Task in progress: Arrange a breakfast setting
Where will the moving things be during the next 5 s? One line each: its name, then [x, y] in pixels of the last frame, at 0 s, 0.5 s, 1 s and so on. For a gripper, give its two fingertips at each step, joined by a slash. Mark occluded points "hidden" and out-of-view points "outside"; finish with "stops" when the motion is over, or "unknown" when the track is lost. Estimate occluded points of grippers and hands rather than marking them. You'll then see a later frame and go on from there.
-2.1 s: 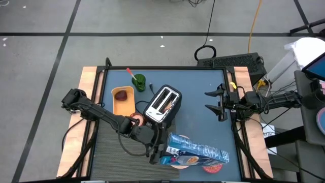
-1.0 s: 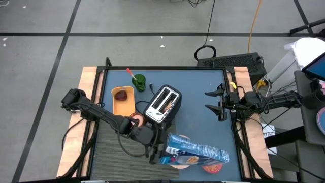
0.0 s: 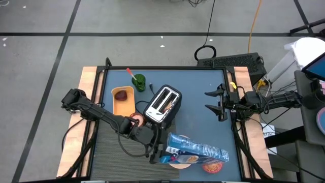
blue cereal box: [193, 150] [193, 150] [195, 150] [195, 149] [195, 149] [194, 150] [192, 150] [186, 151] [184, 149] [185, 137] [188, 117]
robot's left gripper: [176, 142]/[174, 155] [176, 142]/[174, 155] [176, 142]/[174, 154] [176, 141]/[174, 154] [175, 140]/[173, 154] [175, 142]/[173, 155] [174, 143]/[171, 156] [169, 145]/[166, 158] [166, 143]/[162, 155] [164, 131]/[161, 145] [166, 114]/[165, 127]

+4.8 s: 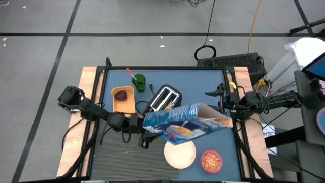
blue cereal box: [186, 123] [189, 108] [189, 105] [189, 102] stops
robot's left gripper: [165, 120]/[163, 133] [167, 107]/[167, 120] [167, 100]/[167, 113] [167, 99]/[167, 112] [167, 99]/[166, 112] [167, 99]/[166, 112] [167, 99]/[166, 112] [167, 99]/[166, 113] [167, 99]/[167, 112] [167, 99]/[167, 112] [168, 99]/[168, 116]
robot's right gripper: [206, 105]/[206, 94] [206, 109]/[206, 93] [204, 115]/[202, 99] [204, 118]/[201, 102] [198, 116]/[195, 100] [192, 122]/[187, 106] [185, 122]/[181, 106] [185, 122]/[180, 106] [185, 118]/[182, 104] stops

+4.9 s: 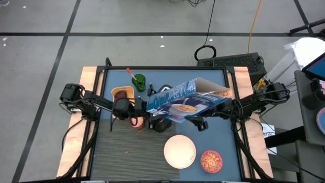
blue cereal box: [188, 100] [192, 100] [201, 90] [206, 78] [201, 70] [197, 71] [199, 77] [197, 77] [194, 80] stops
robot's right gripper: [185, 117]/[182, 105] [188, 115]/[185, 103] [194, 107]/[192, 94] [199, 96]/[200, 84] [195, 86]/[199, 75] [193, 85]/[198, 76] [196, 89]/[202, 81] [197, 92]/[203, 85] [198, 95]/[203, 89] stops

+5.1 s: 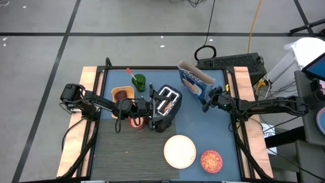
robot's right gripper: [198, 97]/[204, 90] [198, 96]/[207, 88] [199, 95]/[207, 87] [199, 95]/[207, 87] [199, 95]/[207, 87] [199, 95]/[207, 87] [198, 94]/[207, 86] [199, 90]/[208, 82] [200, 91]/[209, 83] [201, 91]/[209, 83] [203, 89]/[212, 80]

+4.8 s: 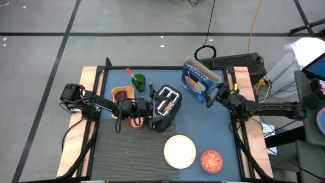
robot's left gripper: [171, 99]/[171, 116] [171, 99]/[171, 116] [171, 99]/[171, 116] [171, 99]/[171, 116] [180, 102]/[180, 119] [171, 98]/[177, 110] [165, 103]/[169, 109] [164, 107]/[169, 113] stops
robot's right gripper: [202, 90]/[211, 81] [206, 85]/[216, 76] [214, 79]/[224, 71] [224, 85]/[227, 73] [229, 99]/[222, 84] [223, 114]/[211, 102] [218, 115]/[207, 104] stops

